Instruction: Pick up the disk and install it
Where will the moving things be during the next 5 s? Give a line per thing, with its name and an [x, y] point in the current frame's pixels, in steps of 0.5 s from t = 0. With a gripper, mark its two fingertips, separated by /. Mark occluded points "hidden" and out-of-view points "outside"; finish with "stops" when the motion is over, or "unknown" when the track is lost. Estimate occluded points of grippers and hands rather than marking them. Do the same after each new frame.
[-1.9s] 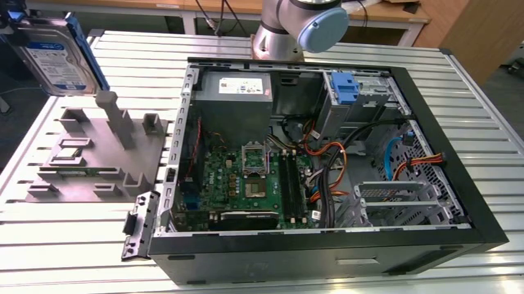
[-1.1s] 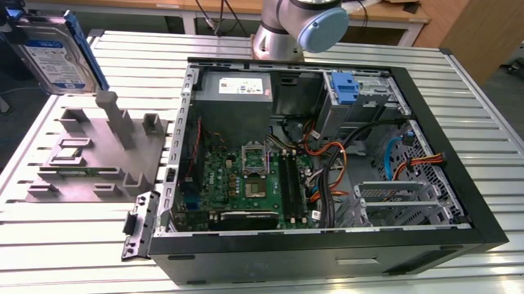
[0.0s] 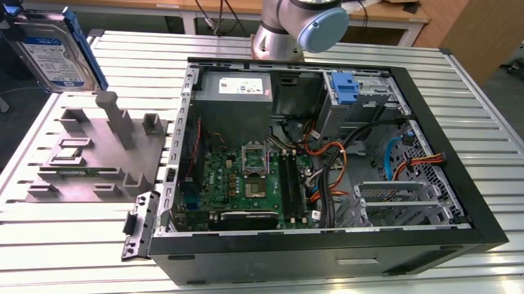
hard disk in blue caddy: [55, 51] [54, 50] [53, 48] [53, 47] [51, 46] [50, 45] [50, 43] [49, 42] stops
gripper: [27, 29]/[19, 39] [27, 27]/[18, 38] [26, 26]/[17, 36] [24, 24]/[16, 34] [23, 22]/[15, 32] [23, 21]/[14, 31] [22, 20]/[13, 30] [21, 18]/[12, 28] [20, 17]/[11, 27] stops

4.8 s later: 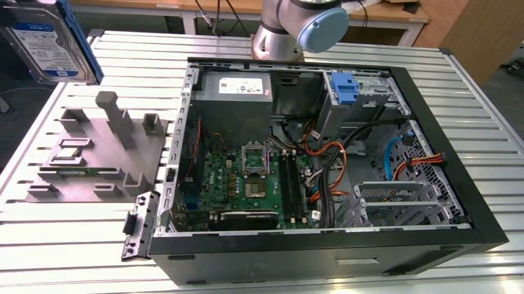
hard disk in blue caddy: [47, 39] [47, 38] [46, 37] [46, 36] [45, 35] [45, 34] [44, 34] [44, 33] [43, 31] [41, 29] [39, 26]
gripper: [18, 14]/[9, 24] [17, 13]/[8, 23] [17, 11]/[7, 21] [16, 10]/[6, 20] [15, 9]/[5, 18] [14, 7]/[4, 17] [13, 6]/[4, 16] [13, 6]/[3, 16] [12, 4]/[2, 14] [10, 1]/outside outside

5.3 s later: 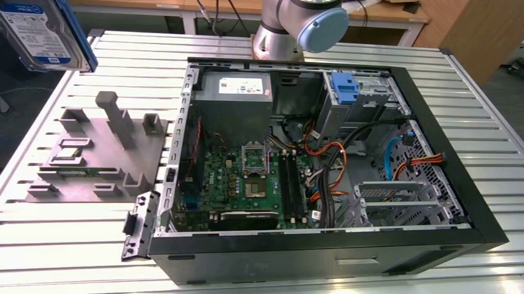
hard disk in blue caddy: [38, 24] [37, 22] [36, 21] [35, 18] [33, 15] [32, 12] [31, 12] [31, 12] [30, 12] [29, 10] [28, 8]

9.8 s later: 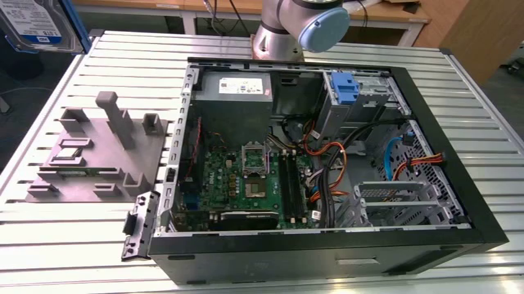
hard disk in blue caddy: [30, 2] [32, 2] [33, 2] [33, 2] [32, 1] [31, 1] [34, 2] [43, 3] [49, 3] [57, 3] [64, 3]

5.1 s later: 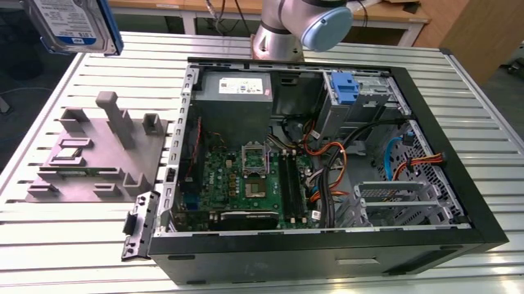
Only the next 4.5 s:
hard disk in blue caddy: [65, 3] [63, 6] [61, 10] [66, 12] [75, 13] [86, 13] [90, 14] [90, 14] [91, 14] [96, 14]

